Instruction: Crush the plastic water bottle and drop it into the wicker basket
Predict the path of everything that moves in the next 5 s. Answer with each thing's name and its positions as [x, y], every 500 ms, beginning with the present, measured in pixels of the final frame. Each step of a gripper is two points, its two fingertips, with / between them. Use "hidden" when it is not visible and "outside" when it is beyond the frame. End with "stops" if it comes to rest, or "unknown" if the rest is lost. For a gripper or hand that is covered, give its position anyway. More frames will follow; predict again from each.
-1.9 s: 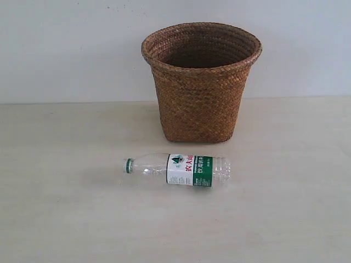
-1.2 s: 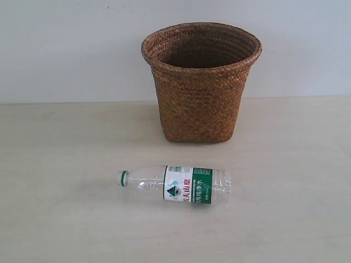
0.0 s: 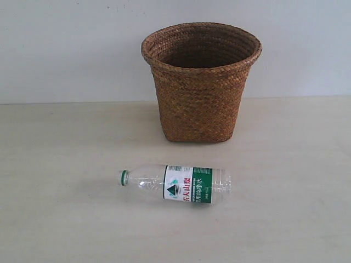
clear plastic water bottle: [177, 183] [178, 173] [178, 174] [177, 180] [178, 174] [179, 173] [179, 174] [180, 175] [184, 174] [184, 173] [194, 203]
robot's left gripper: outside [49, 69]/[50, 71] [66, 139]/[66, 141] [101, 138]/[92, 180] [114, 141]/[107, 182] [121, 151]/[113, 190] [128, 155]/[120, 192] [129, 158]/[123, 187] [137, 168]/[133, 185] [133, 165]/[132, 182] [138, 204]/[134, 224]

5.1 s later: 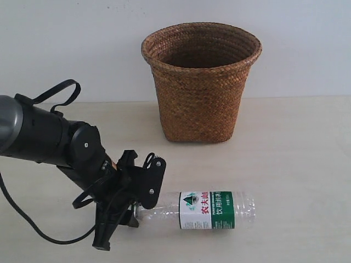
clear plastic water bottle: [196, 210] [198, 211] [198, 212] [198, 212] [198, 212] [199, 213] [199, 215] [198, 216] [200, 218] [202, 220] [205, 194]
robot's left gripper: [140, 206]/[135, 226] [141, 207]/[136, 226] [141, 207]/[136, 227] [141, 207]/[136, 227] [142, 207]/[136, 227] [142, 207]/[137, 227] [143, 206]/[137, 226] [143, 206]/[137, 225] [143, 202]/[139, 221] [144, 203]/[141, 223] [148, 182]/[150, 200]
robot's right gripper: outside outside outside outside [323, 140]/[323, 140] [243, 172]/[243, 172] [224, 207]/[224, 207] [220, 223]/[220, 223] [220, 238]/[220, 238] [233, 231]/[233, 231] [236, 148]/[236, 148]

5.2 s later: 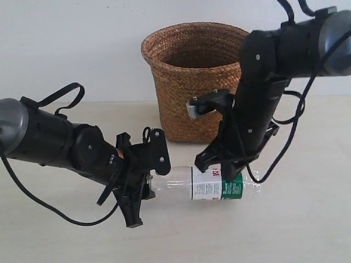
clear plastic water bottle: [206, 184] [200, 178] [198, 180] [196, 178] [192, 174] [192, 176] [194, 177] [199, 177] [198, 182] [197, 185] [200, 181]
robot's left gripper: [149, 180]/[152, 197] [147, 182]/[151, 199] [147, 191]/[149, 209] [147, 190]/[149, 207] [146, 188]/[149, 205] [147, 186]/[149, 203] [148, 183]/[149, 201] [148, 185]/[149, 203] stops
robot's right gripper: [226, 178]/[226, 178] [225, 188]/[225, 188] [216, 165]/[216, 165] [215, 168]/[215, 168] [207, 177]/[207, 177] [205, 182]/[205, 182] [208, 175]/[208, 175] [198, 161]/[198, 161] [191, 184]/[191, 184] [190, 191]/[190, 191] [209, 149]/[209, 149]

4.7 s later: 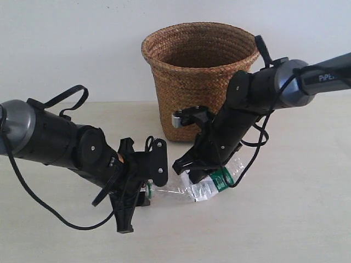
clear plastic water bottle: [197, 185] [201, 178] [201, 178] [201, 178] [200, 164] [194, 96] [188, 27] [195, 49] hidden hidden hidden
robot's left gripper: [147, 188]/[148, 205] [148, 186]/[148, 203] [148, 186]/[148, 203] [147, 187]/[148, 205] [147, 187]/[147, 204] [139, 154]/[142, 172] [132, 49]/[147, 62] [161, 16]/[191, 32] outside outside outside
robot's right gripper: [192, 183]/[192, 182] [235, 128]/[235, 128] [339, 134]/[339, 134] [347, 145]/[348, 145] outside [344, 217]/[345, 217] stops

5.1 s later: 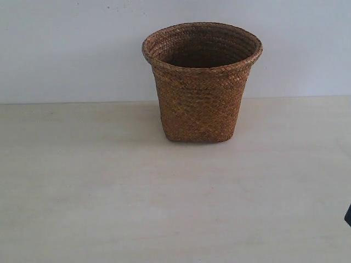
robot's right gripper: [344, 217]/[345, 217] [344, 217]/[345, 217] [344, 217]/[345, 217] [344, 217]/[345, 217] [344, 218]/[344, 218] [344, 218]/[344, 218] [344, 218]/[344, 218] [344, 218]/[344, 218] [344, 218]/[344, 218] [346, 215]/[346, 215] outside

